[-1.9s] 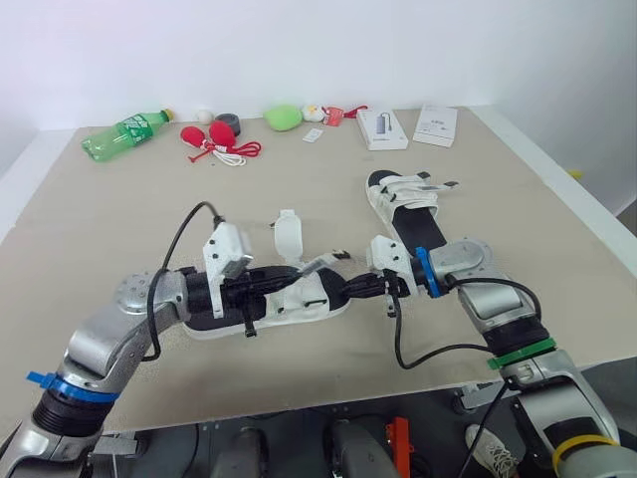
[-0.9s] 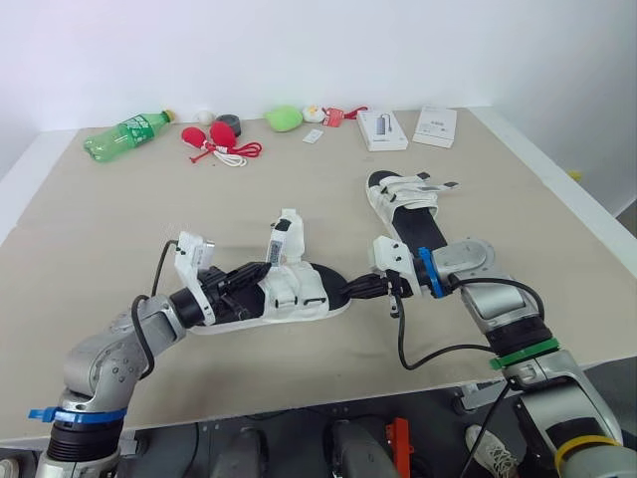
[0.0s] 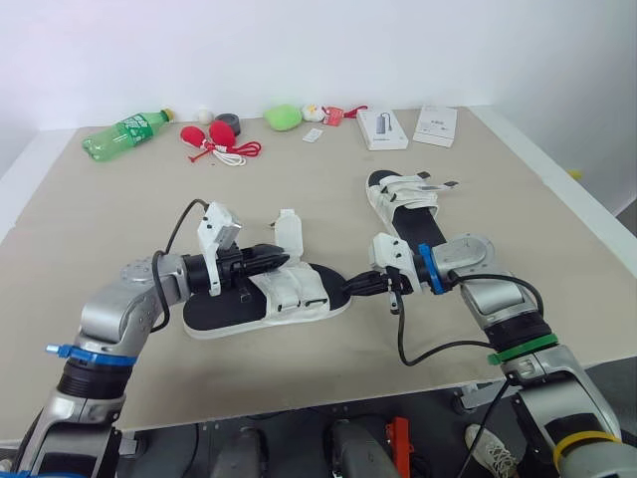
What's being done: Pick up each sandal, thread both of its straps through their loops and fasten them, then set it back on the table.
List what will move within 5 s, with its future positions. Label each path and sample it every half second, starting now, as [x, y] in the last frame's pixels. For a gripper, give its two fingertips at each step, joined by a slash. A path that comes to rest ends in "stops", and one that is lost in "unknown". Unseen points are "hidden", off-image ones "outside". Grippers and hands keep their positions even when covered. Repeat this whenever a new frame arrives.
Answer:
left gripper: [290, 258]/[285, 250] [282, 267]/[279, 263] [271, 249]/[269, 246] [276, 232]/[274, 235] [296, 212]/[288, 223] [316, 191]/[302, 211] [312, 184]/[308, 188] [313, 252]/[311, 248] [312, 280]/[327, 256] [300, 278]/[314, 236] [275, 291]/[275, 253]

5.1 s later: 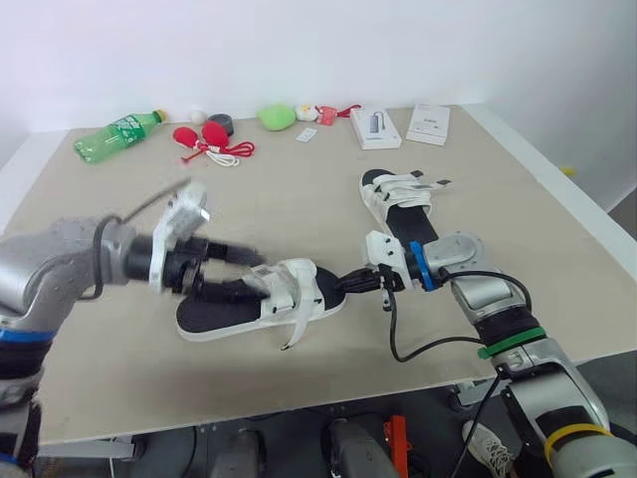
white sandal with black insole: [263, 301] [264, 299] [266, 291] [269, 284] [270, 281] [270, 281] [271, 282] [272, 282] [272, 281] stops
left gripper: [270, 295]/[266, 259] [279, 366]/[273, 331] [290, 354]/[285, 331] [301, 342]/[298, 331] [308, 338]/[303, 330] [311, 339]/[305, 326] [317, 341]/[309, 326] [329, 343]/[323, 336] [325, 319]/[321, 316] [311, 267]/[308, 267] [313, 268]/[310, 266]

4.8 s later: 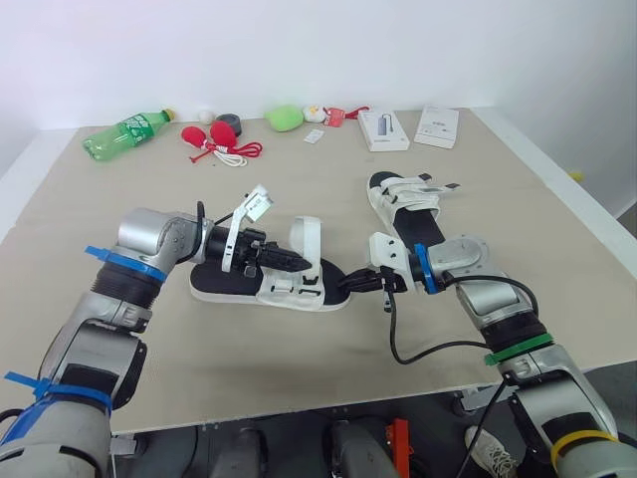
left gripper: [313, 266]/[310, 264] [314, 271]/[311, 269] [316, 277]/[313, 275] [312, 286]/[310, 283] [308, 293]/[306, 290] [316, 284]/[313, 280] [325, 258]/[318, 251] [322, 270]/[316, 263] [310, 295]/[307, 288] [272, 330]/[275, 311] [282, 341]/[280, 316]

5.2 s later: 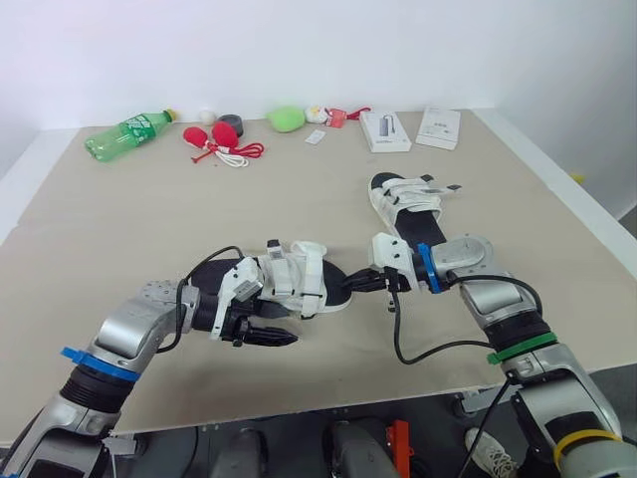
left gripper: [299, 339]/[292, 313] [314, 335]/[306, 308] [313, 323]/[311, 319] [303, 369]/[302, 365] [288, 374]/[298, 338] [309, 346]/[324, 313] [316, 354]/[328, 334] [319, 325]/[321, 320] [321, 275]/[321, 271] [314, 283]/[322, 268] [301, 330]/[322, 296]

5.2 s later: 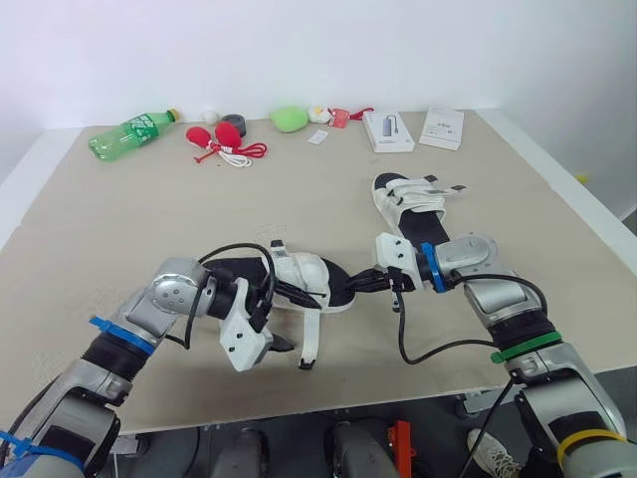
left gripper: [296, 349]/[322, 308] [309, 321]/[326, 292] [322, 293]/[329, 277] [332, 266]/[331, 261] [329, 248]/[327, 245] [325, 247]/[322, 242] [330, 239]/[320, 221] [333, 235]/[320, 212] [327, 245]/[324, 241] [304, 233]/[301, 230] [271, 244]/[258, 217]
right gripper: [344, 284]/[347, 288] [344, 284]/[347, 288] [344, 284]/[347, 288] [345, 284]/[348, 288] [345, 284]/[348, 288] [346, 284]/[349, 288] [347, 284]/[350, 288] [347, 284]/[350, 288] [347, 284]/[350, 288] [347, 284]/[350, 288] [356, 256]/[367, 226]

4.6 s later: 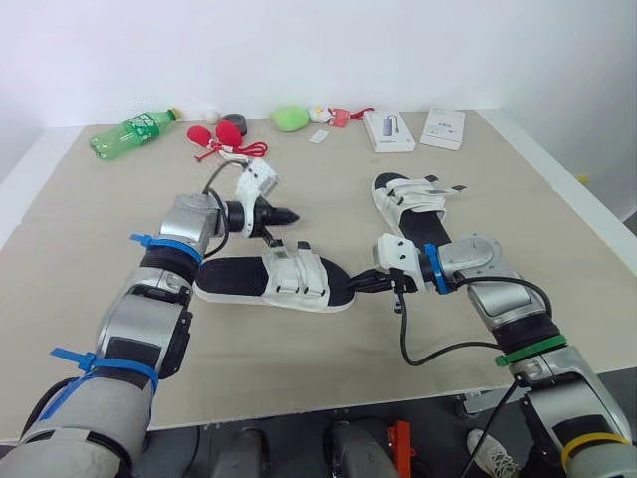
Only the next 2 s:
white sandal with black insole: [275, 280] [277, 281] [277, 281] [246, 256] [216, 231]
left gripper: [299, 218]/[297, 215] [264, 250]/[249, 217] [276, 282]/[283, 244] [242, 246]/[253, 225] [209, 210]/[224, 206]
right gripper: [347, 284]/[350, 288] [358, 249]/[371, 211] [376, 269]/[388, 227] [367, 267]/[380, 225] [357, 266]/[372, 224]

